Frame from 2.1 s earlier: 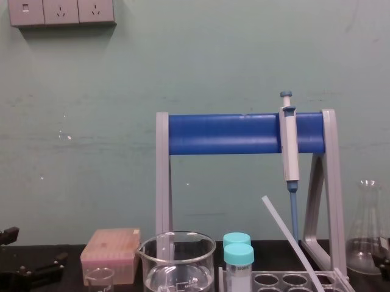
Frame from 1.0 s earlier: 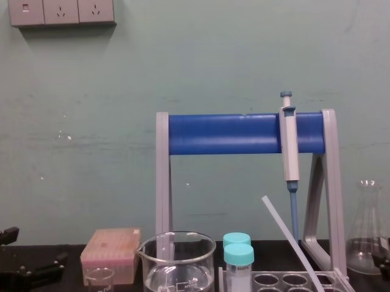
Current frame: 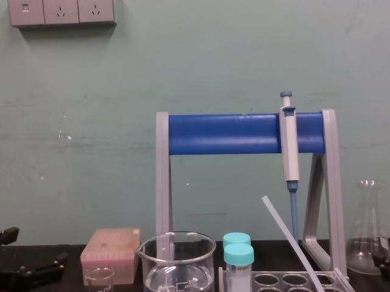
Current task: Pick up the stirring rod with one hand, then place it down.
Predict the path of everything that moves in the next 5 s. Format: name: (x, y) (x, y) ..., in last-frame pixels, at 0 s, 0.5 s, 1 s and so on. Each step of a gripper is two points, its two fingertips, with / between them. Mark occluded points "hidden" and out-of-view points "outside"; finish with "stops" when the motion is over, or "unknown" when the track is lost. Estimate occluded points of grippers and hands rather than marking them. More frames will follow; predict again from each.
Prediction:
white translucent stirring rod: (305, 263) (305, 263) (305, 263) (305, 263) (305, 263) (305, 263) (305, 263) (306, 263) (309, 261) (318, 205) (329, 142)
right black gripper: (374, 259)/(389, 243) (346, 244)/(371, 221) (317, 230)/(352, 200) (286, 233)/(317, 206) (267, 236)/(293, 215) (269, 236)/(289, 219) (270, 235)/(286, 223) (273, 234)/(284, 225) (280, 231)/(286, 226) (294, 173)/(300, 171) (310, 106)/(316, 103)

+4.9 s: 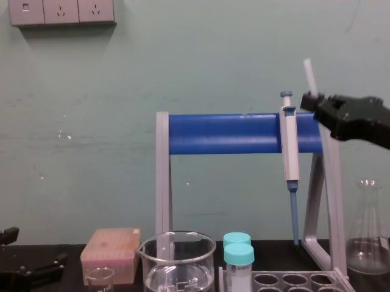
white translucent stirring rod: (324, 137) (351, 160) (360, 170) stops
right black gripper: (303, 102)/(310, 99) (335, 123)/(342, 119) (342, 134)/(350, 130) stops

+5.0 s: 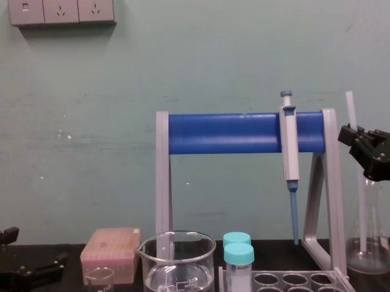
white translucent stirring rod: (359, 171) (359, 171) (350, 174) (335, 188) (325, 210) (315, 238) (312, 254) (309, 258) (307, 261) stops
right black gripper: (341, 134)/(349, 130) (341, 134)/(349, 130) (331, 135)/(339, 131) (316, 149)/(324, 144) (305, 172)/(312, 167) (293, 199)/(300, 196) (287, 218)/(294, 214) (282, 223)/(294, 214) (277, 225)/(295, 209) (287, 189)/(314, 174) (311, 158)/(348, 147)

